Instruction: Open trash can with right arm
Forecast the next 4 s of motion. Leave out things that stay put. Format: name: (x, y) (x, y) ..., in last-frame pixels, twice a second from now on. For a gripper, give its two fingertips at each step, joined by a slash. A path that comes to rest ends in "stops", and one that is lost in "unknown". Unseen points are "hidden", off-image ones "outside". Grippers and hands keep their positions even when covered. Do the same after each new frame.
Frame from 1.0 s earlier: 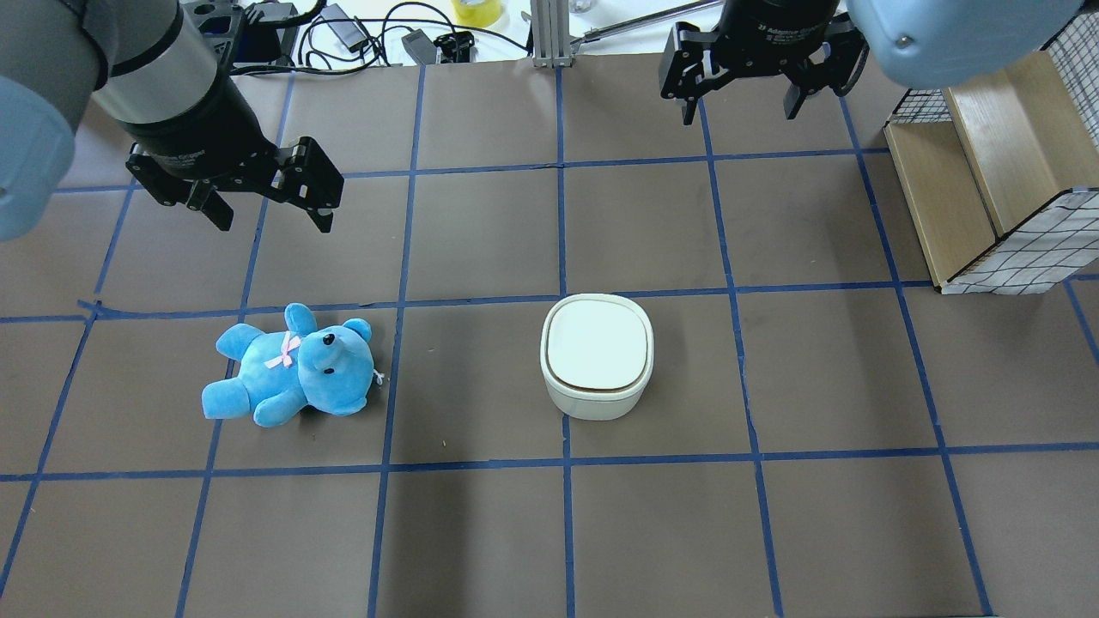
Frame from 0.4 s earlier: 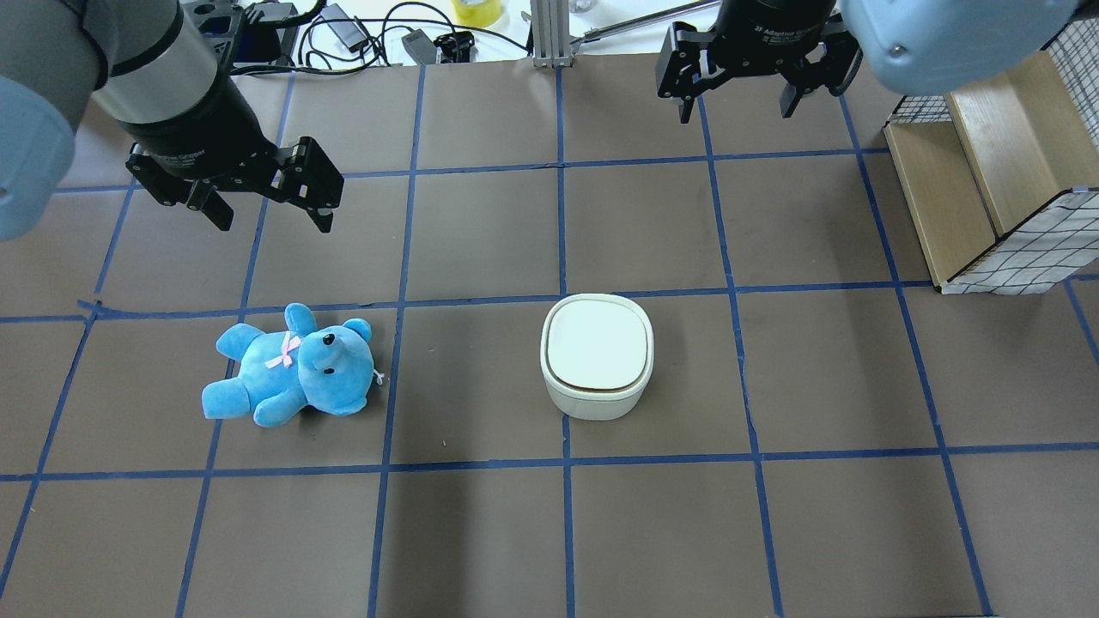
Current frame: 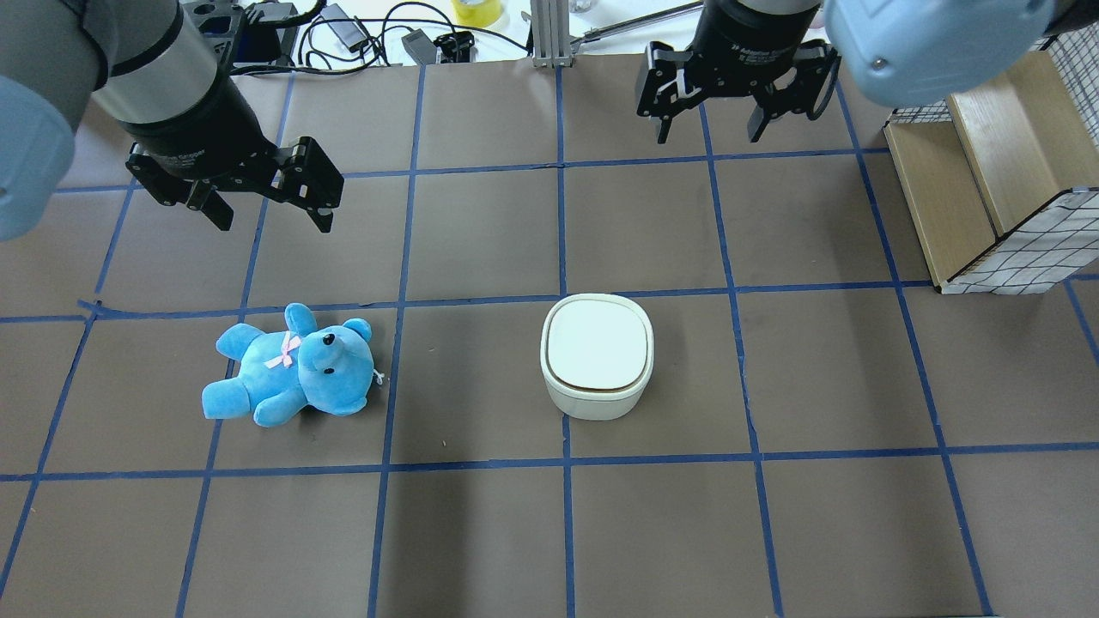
robot's right gripper: (660, 140)/(746, 140) (619, 254)/(639, 254) (613, 322)/(613, 322) (617, 344)/(617, 344) (617, 340)/(617, 340) (595, 261)/(643, 260) (665, 165)/(757, 170) (752, 143)/(851, 140) (747, 151)/(845, 144)

